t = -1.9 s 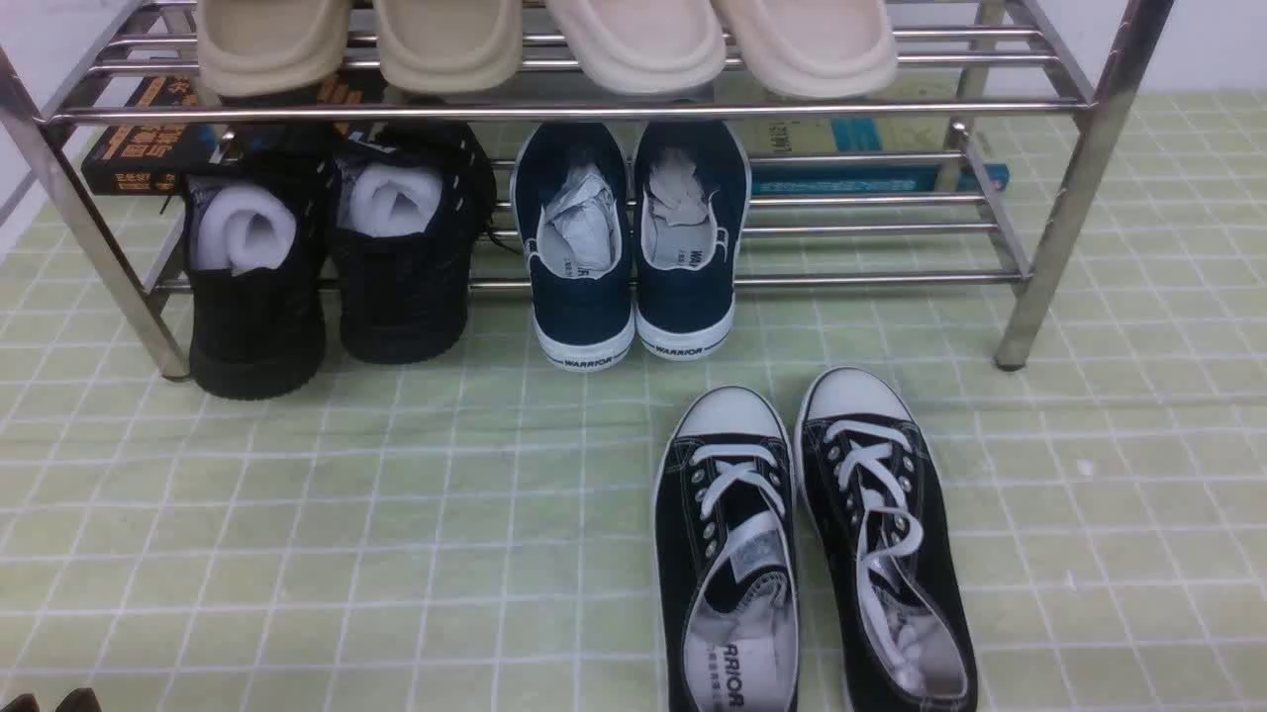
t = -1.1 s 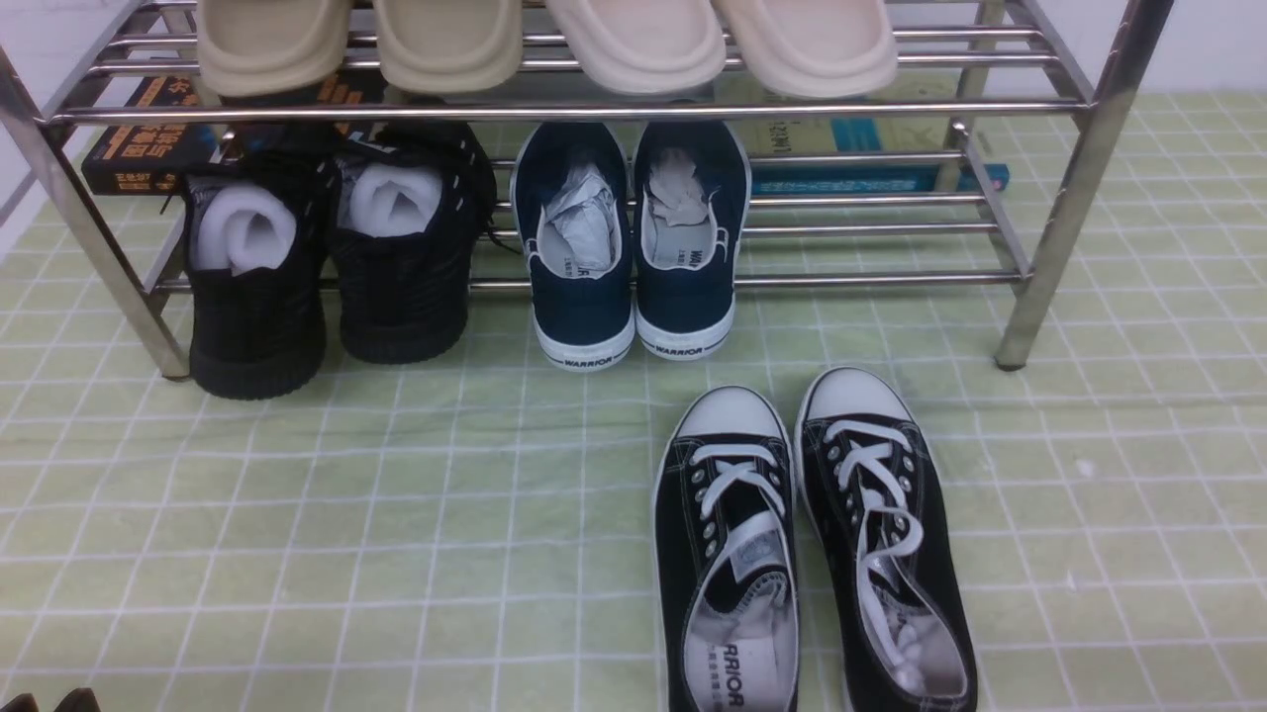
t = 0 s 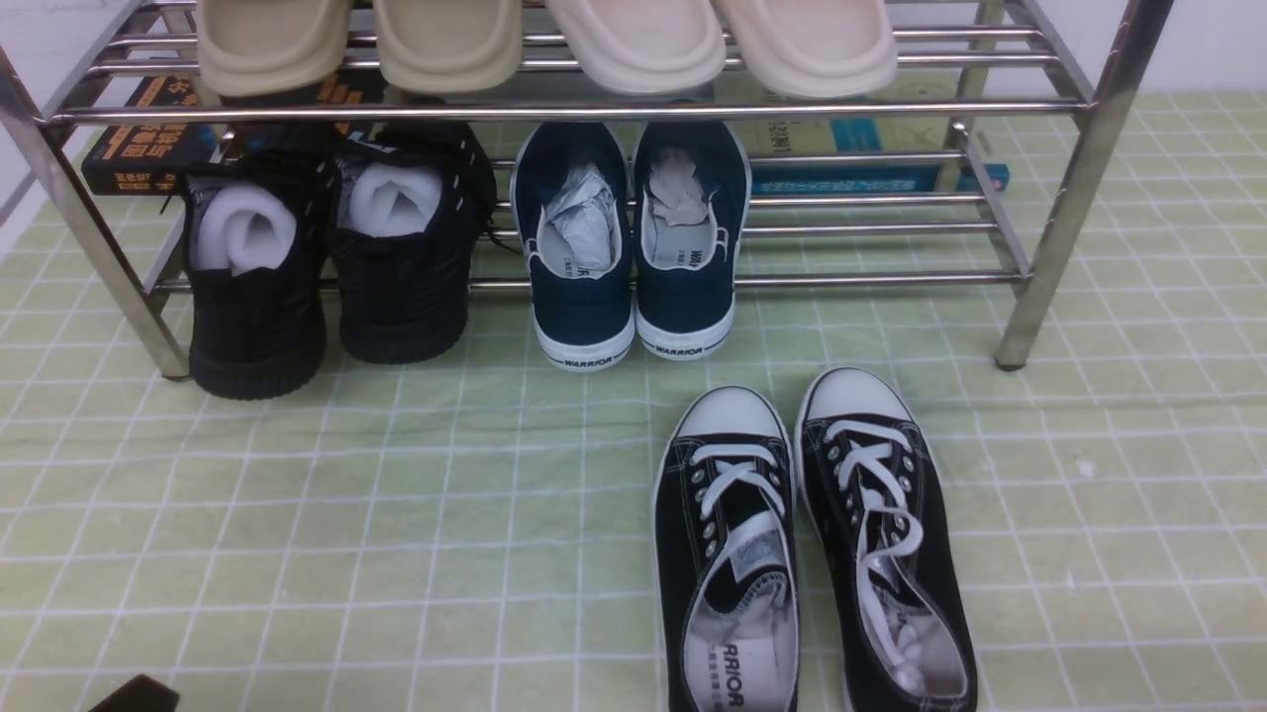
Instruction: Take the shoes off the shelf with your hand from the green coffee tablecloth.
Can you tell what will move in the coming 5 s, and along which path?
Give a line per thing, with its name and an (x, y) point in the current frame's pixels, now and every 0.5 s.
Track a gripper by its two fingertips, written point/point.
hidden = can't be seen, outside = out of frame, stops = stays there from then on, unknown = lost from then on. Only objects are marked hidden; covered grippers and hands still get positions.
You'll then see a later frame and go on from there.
black knit sneaker: (259, 257) (259, 257) (259, 257) (259, 257) (259, 257) (259, 260) (230, 291) (149, 395) (192, 585) (311, 562) (340, 552)
robot's left gripper: outside/(142, 703) (53, 625)/(53, 599) outside (100, 272)/(103, 272) (148, 248)/(197, 236) (154, 297)/(221, 284) (175, 291)/(177, 290) outside/(1, 299) (63, 595)/(67, 594) (228, 577)/(232, 575) (243, 557)/(250, 552)

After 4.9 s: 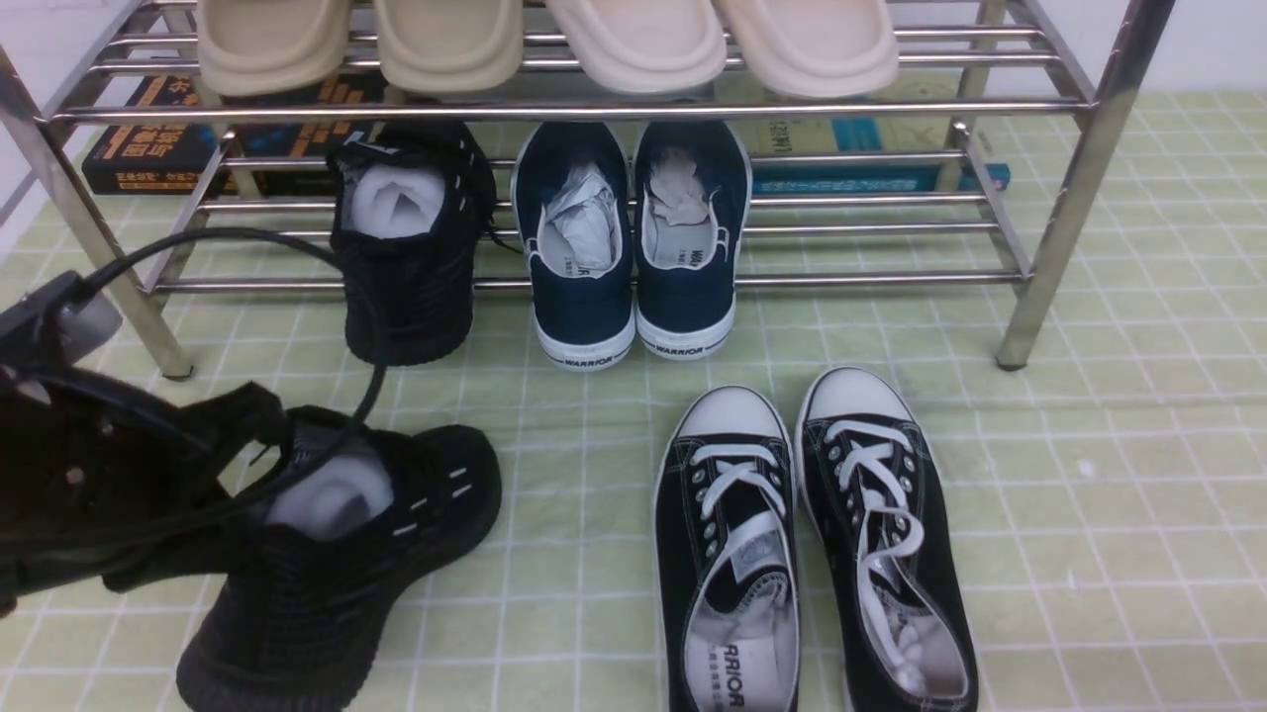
black knit sneaker: (333, 550) (368, 560) stops
black knit sneaker: (408, 241) (408, 241) (408, 241) (408, 241) (408, 241) (408, 241) (409, 244) (380, 246) (306, 316) (316, 455) (439, 507)
robot's left gripper: (240, 547)/(247, 542) (264, 625)/(274, 618) (261, 643)/(325, 602) (67, 372)/(79, 368) (157, 268)/(169, 263) (284, 244)/(349, 205) (319, 283)/(374, 248) (328, 267)/(331, 265) (171, 261)/(176, 259) (218, 561)/(223, 558) (322, 521)/(326, 518)

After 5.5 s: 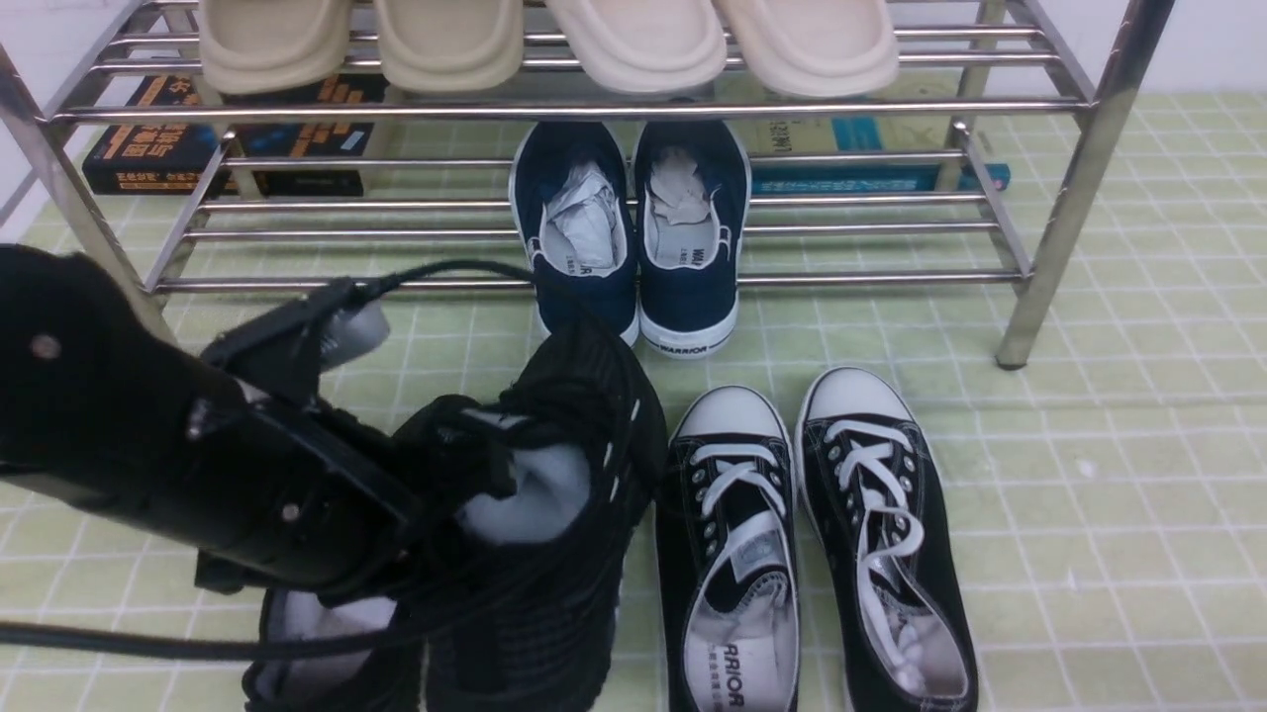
black knit sneaker: (544, 518) (542, 575) (538, 578) (541, 559) stops
robot's left gripper: (460, 566)/(465, 565) (438, 591)/(443, 590) (438, 603)/(444, 602) (471, 589)/(478, 587) (450, 533)/(511, 524) (34, 340)/(35, 340) (189, 592)/(190, 592) (215, 642)/(219, 643) (97, 708)/(104, 707) outside outside

